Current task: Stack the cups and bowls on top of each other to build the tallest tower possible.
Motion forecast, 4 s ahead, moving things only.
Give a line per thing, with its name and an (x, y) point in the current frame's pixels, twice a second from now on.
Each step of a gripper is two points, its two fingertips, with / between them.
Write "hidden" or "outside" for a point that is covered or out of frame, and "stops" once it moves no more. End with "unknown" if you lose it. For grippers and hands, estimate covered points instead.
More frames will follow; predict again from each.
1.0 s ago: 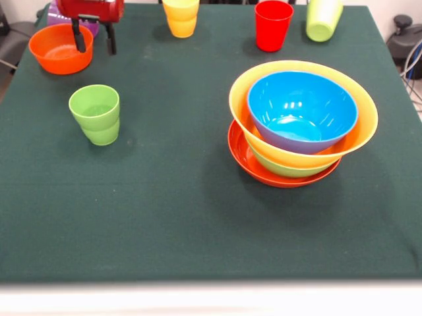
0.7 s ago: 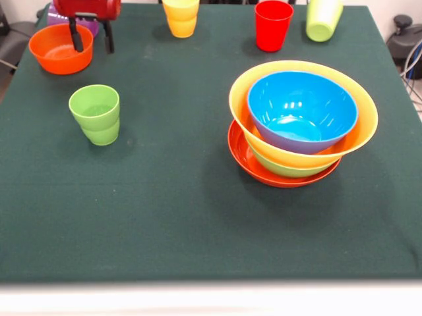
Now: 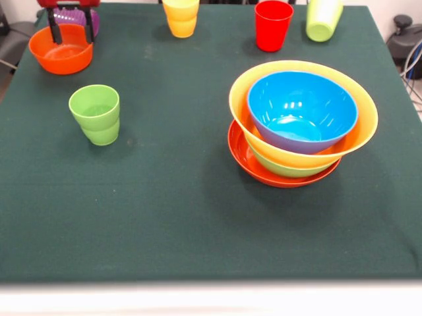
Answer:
small orange bowl: (61, 49) (61, 49) (62, 49) (64, 46) (64, 41) (106, 26) (218, 15) (235, 5) (229, 1)
purple cup: (73, 19) (73, 19) (73, 19) (73, 18) (73, 18) (70, 25) (69, 29) (70, 27) (71, 25)
gripper: (92, 43)/(69, 44) (95, 46)/(72, 47) (111, 51)/(90, 54) (98, 52)/(98, 52) (99, 46)/(99, 46) (146, 28)/(146, 28) (233, 18)/(233, 18) (273, 5)/(273, 5) outside

